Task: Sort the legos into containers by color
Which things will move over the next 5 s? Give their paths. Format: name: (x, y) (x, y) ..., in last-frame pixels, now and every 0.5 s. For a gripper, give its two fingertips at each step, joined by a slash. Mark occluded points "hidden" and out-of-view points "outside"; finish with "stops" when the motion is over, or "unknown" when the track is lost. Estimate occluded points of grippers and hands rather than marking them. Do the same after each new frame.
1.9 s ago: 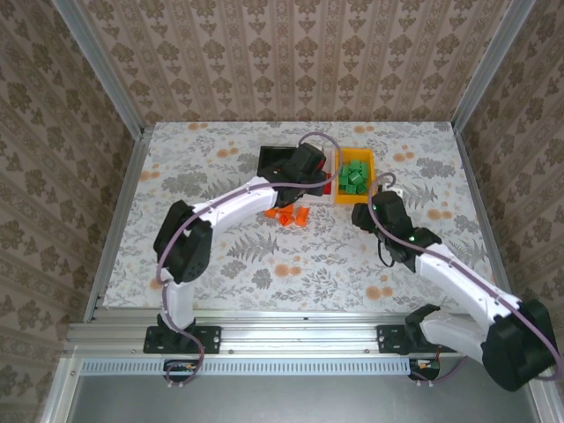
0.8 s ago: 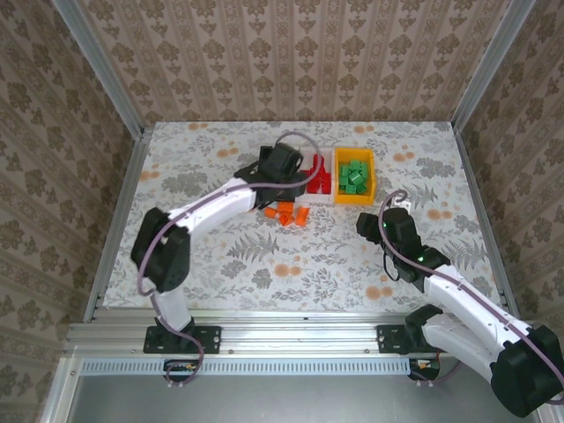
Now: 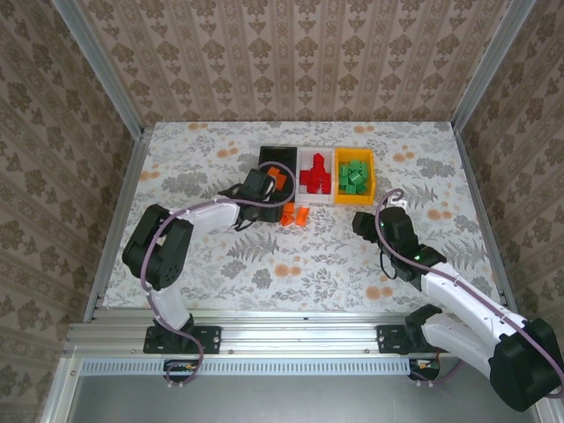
robot's left gripper: (260, 208)/(277, 211) (262, 213)/(276, 216) (264, 211)/(273, 213) (267, 208)/(276, 211) (270, 167)/(283, 169) (273, 178)/(292, 183) (290, 215)/(310, 222) (296, 216)/(310, 221) (302, 219)/(314, 224) (306, 218)/(314, 222) (291, 192)/(300, 195)

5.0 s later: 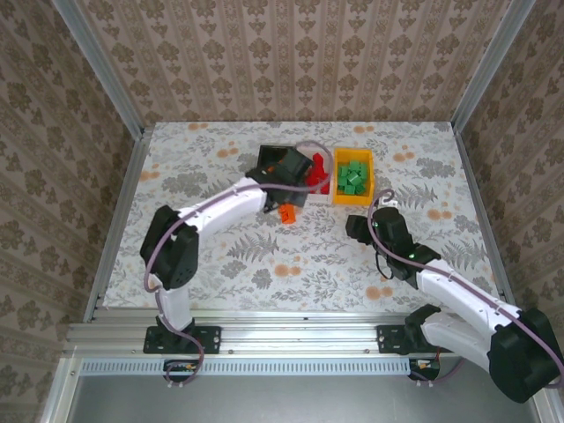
small orange lego brick: (288, 217) (288, 217) (288, 217) (288, 217) hidden hidden hidden hidden hidden hidden (270, 157)
robot's left gripper: (290, 190)/(299, 193) (270, 159)/(279, 161) (267, 164)/(286, 168) (274, 205)/(302, 210) (276, 220)/(299, 222) (280, 218)/(293, 218) (282, 216)/(295, 216) (272, 166)/(286, 166) (271, 162)/(286, 163) (266, 162)/(290, 164) (271, 204)/(297, 209)
robot's right gripper: (352, 219)/(372, 222) (332, 223)/(351, 223) stops

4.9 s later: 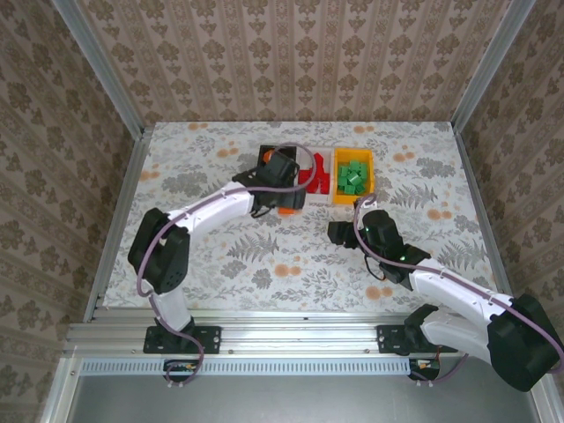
rectangular orange lego brick: (285, 208) hidden hidden hidden hidden hidden hidden (284, 160) stops
robot's left gripper: (271, 193)/(297, 197) (273, 208)/(297, 212) (278, 210)/(296, 212) (280, 212)/(294, 214) (278, 199)/(292, 201) (270, 156)/(284, 157) (268, 159)/(291, 162) (252, 155)/(285, 163) (186, 194)/(221, 194) (171, 208)/(201, 207) (165, 199)/(196, 197)
robot's right gripper: (331, 223)/(351, 222) (332, 223)/(352, 222) (332, 224)/(352, 222) (332, 224)/(352, 222) (331, 224)/(351, 222) (331, 224)/(351, 223) (331, 225)/(351, 223) (334, 222)/(359, 219) (358, 193)/(392, 196) (374, 198)/(407, 194) (378, 192)/(409, 192)

